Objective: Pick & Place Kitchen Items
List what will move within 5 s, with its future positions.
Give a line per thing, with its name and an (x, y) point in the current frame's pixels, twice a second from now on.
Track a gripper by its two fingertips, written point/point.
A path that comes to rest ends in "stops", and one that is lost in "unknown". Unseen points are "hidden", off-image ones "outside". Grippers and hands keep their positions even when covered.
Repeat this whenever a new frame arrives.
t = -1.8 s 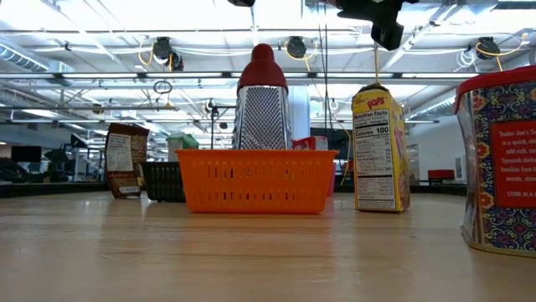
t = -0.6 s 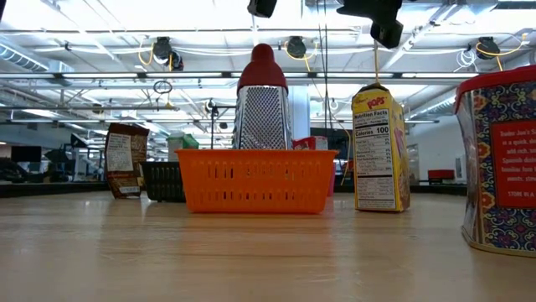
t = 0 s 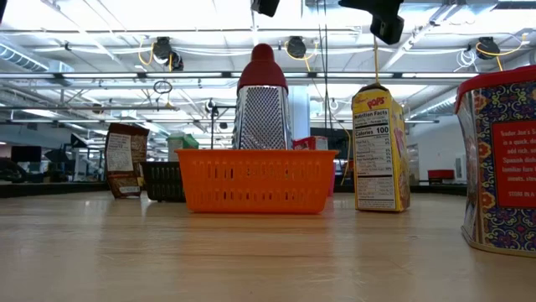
spice jar with purple label and black cap: hidden hidden hidden hidden (286, 0) hidden (183, 1) (184, 33) (188, 63) (178, 91) (184, 117)
robot's left gripper: outside outside outside outside outside/(275, 1) outside outside (188, 46)/(190, 43) (192, 79)/(196, 75) (180, 110)/(185, 104) (186, 135)/(191, 131)
robot's right gripper: outside outside outside outside outside/(355, 9) outside/(358, 15) outside/(358, 17) outside/(357, 21) (363, 3)/(358, 34) outside/(354, 28) outside/(353, 25)

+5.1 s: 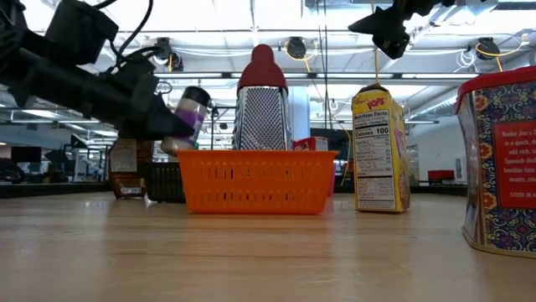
spice jar with purple label and black cap: (186, 122) (193, 125) (195, 152) (203, 154) stops
brown snack bag: (130, 162) (135, 165) (136, 166) (139, 165) (145, 164) (145, 164) (145, 164) (151, 152) (157, 140) (164, 130) (178, 125)
robot's left gripper: (190, 135)/(195, 131) (196, 139)/(202, 135) (195, 140)/(204, 131) (200, 128)/(208, 115) (195, 90)/(204, 76) (155, 97)/(171, 94) (141, 132)/(156, 129) (143, 139)/(151, 138) (147, 139)/(147, 139) (168, 89)/(168, 89) (175, 98)/(175, 98)

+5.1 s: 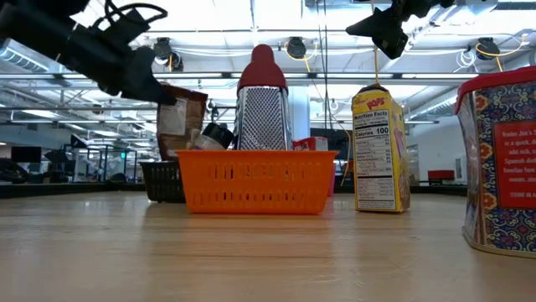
brown snack bag: (181, 124) (196, 133) (195, 140) (181, 159) stops
robot's left gripper: (178, 102)/(178, 102) (194, 110)/(194, 110) (193, 118)/(194, 117) (191, 113)/(196, 113) (188, 85)/(193, 82) stops
robot's right gripper: outside/(350, 28) outside/(350, 28) (356, 9)/(351, 37) (356, 9)/(351, 38) (363, 13)/(355, 40) outside/(414, 32) (507, 37)/(477, 74) (522, 80)/(497, 105) (521, 126)/(502, 145) (513, 119)/(499, 133) outside/(446, 13)

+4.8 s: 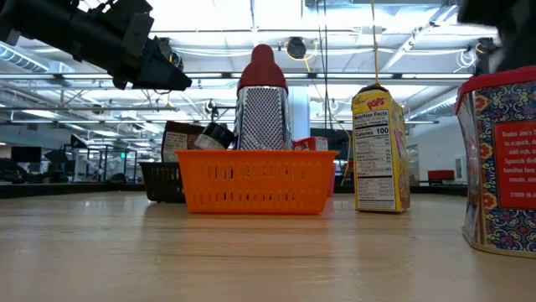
grey cylindrical shaker: (496, 71) (397, 3) (335, 30) (306, 90) (295, 134) (281, 159) (267, 180) (260, 180) stops
robot's right gripper: (492, 64)/(477, 85) outside (332, 6)/(328, 26) (302, 64)/(303, 78) (297, 106)/(299, 117) (297, 107)/(300, 120) (294, 101)/(296, 113) (316, 37)/(311, 57) outside/(439, 7) outside outside

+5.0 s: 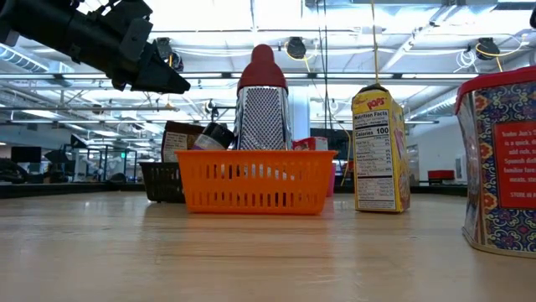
small dark bottle: hidden hidden hidden hidden hidden hidden (476, 61) (392, 43) (322, 61) (296, 98) (288, 125)
robot's right gripper: outside outside outside outside outside outside (461, 32)/(455, 46) (375, 20)/(372, 30) (315, 55)/(315, 63) (285, 82)/(285, 87) (288, 125)/(288, 128)

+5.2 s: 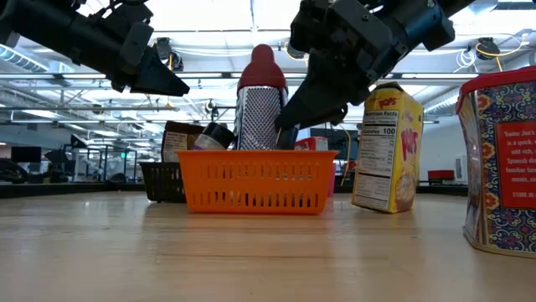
small dark bottle: (288, 134) (283, 127) (281, 122) hidden hidden hidden hidden hidden hidden hidden hidden
yellow Pops cereal box: (389, 148) (381, 150) (379, 150) (379, 150) (379, 150) (379, 150) (378, 150) (374, 150) (372, 150) (358, 130) (317, 41)
robot's left gripper: (186, 92)/(190, 89) (185, 92)/(190, 89) (185, 92)/(190, 89) (185, 93)/(190, 90) (185, 93)/(190, 90) (185, 93)/(190, 90) (185, 93)/(190, 90) (185, 93)/(190, 90) (185, 93)/(190, 90) (185, 94)/(189, 91) (196, 68)/(200, 61)
robot's right gripper: (286, 123)/(286, 127) (281, 116)/(281, 122) (277, 110)/(277, 117) (276, 85)/(275, 94) (350, 10)/(336, 29) (401, 60)/(393, 66) (413, 107)/(407, 108) (394, 124)/(391, 124) (391, 122)/(390, 122) (387, 114)/(387, 114) (348, 16)/(348, 16)

